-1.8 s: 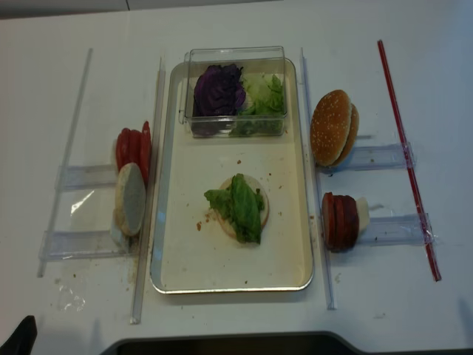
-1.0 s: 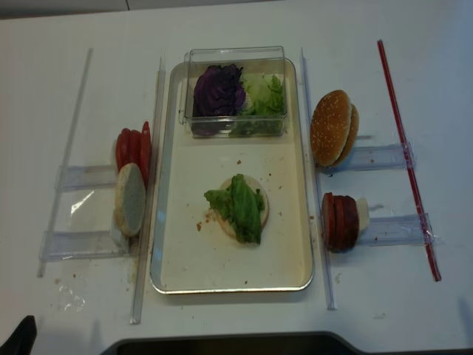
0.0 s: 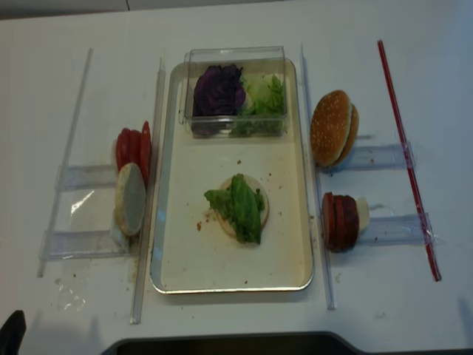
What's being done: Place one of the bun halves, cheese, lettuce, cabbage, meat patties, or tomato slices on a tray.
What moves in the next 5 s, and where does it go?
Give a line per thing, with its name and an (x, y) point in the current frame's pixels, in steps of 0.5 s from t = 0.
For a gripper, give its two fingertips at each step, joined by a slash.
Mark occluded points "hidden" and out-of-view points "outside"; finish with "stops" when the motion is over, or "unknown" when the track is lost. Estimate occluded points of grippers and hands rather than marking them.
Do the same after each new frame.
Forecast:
black robot gripper: (22, 311)/(18, 311) (58, 279)/(54, 278) (94, 220)/(89, 223) (120, 165)/(114, 171) (144, 125)/(132, 131) (159, 136)/(129, 131) (160, 134)/(125, 126) (156, 127)/(124, 122) (158, 134)/(128, 129) (159, 145)/(133, 140) (155, 149)/(136, 145)

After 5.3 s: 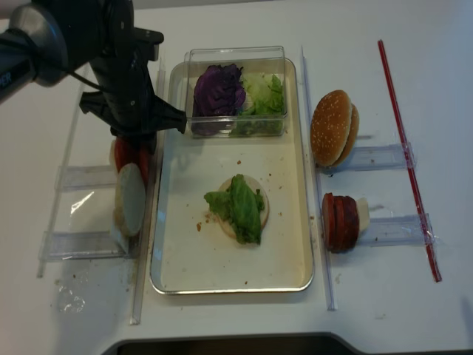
red tomato slice: (144, 154) (142, 152) (141, 149) (139, 138) (140, 126) (141, 130) (140, 152) (154, 185) (184, 187) (215, 173) (237, 182)
black robot gripper: (152, 152)/(138, 149) (148, 150)/(139, 148) (146, 146)/(138, 143) (144, 133)/(136, 132) (144, 121)/(137, 119) (146, 126)/(138, 125) (143, 145)/(136, 146) (159, 176)/(153, 178) (189, 179)/(183, 181) (219, 165)/(214, 169) (240, 174)/(236, 179)

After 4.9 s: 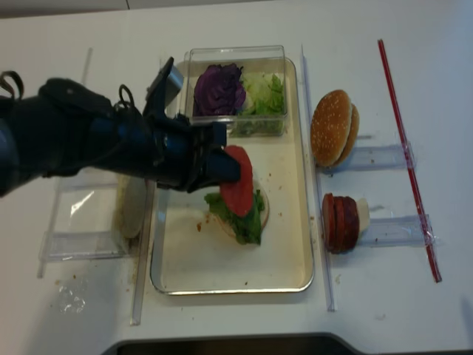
red tomato slice: (236, 180) (241, 193) (241, 197) (240, 202) (229, 197) stops
bottom bun half: (242, 208) (242, 208) (242, 207) (242, 207) (234, 201) stops
black robot gripper: (239, 172)/(235, 177) (244, 184)/(239, 188) (243, 189)/(238, 193) (242, 194)/(237, 199) (237, 184)/(224, 197) (243, 174)/(217, 200) (245, 164)/(219, 191) (245, 151)/(220, 176) (243, 143)/(220, 167) (242, 137)/(221, 162) (246, 139)/(225, 160)

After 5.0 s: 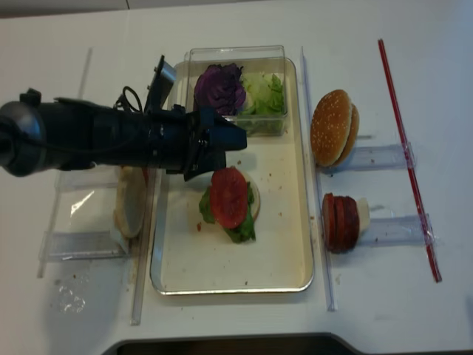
black robot gripper: (246, 139)/(225, 161) (245, 137)/(221, 151) (229, 141)/(200, 149) (197, 130)/(163, 128) (161, 110)/(127, 103) (129, 79)/(105, 73) (98, 98)/(71, 105) (77, 173)/(44, 202) (56, 240)/(33, 285) (51, 286)/(20, 307) (62, 310)/(6, 288)

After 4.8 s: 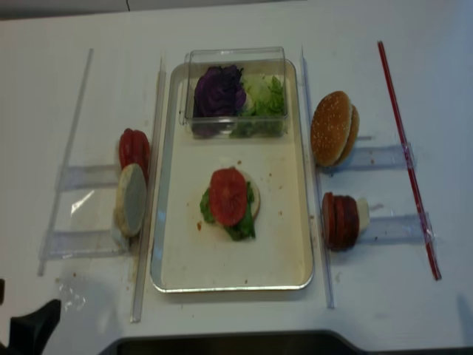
black robot gripper: (59, 302)/(3, 282) (66, 322)/(11, 298) (53, 329)/(2, 308) (50, 332)/(0, 312) (50, 332)/(0, 312) (50, 332)/(0, 312) (40, 323)/(21, 316) (35, 318)/(31, 318) stops

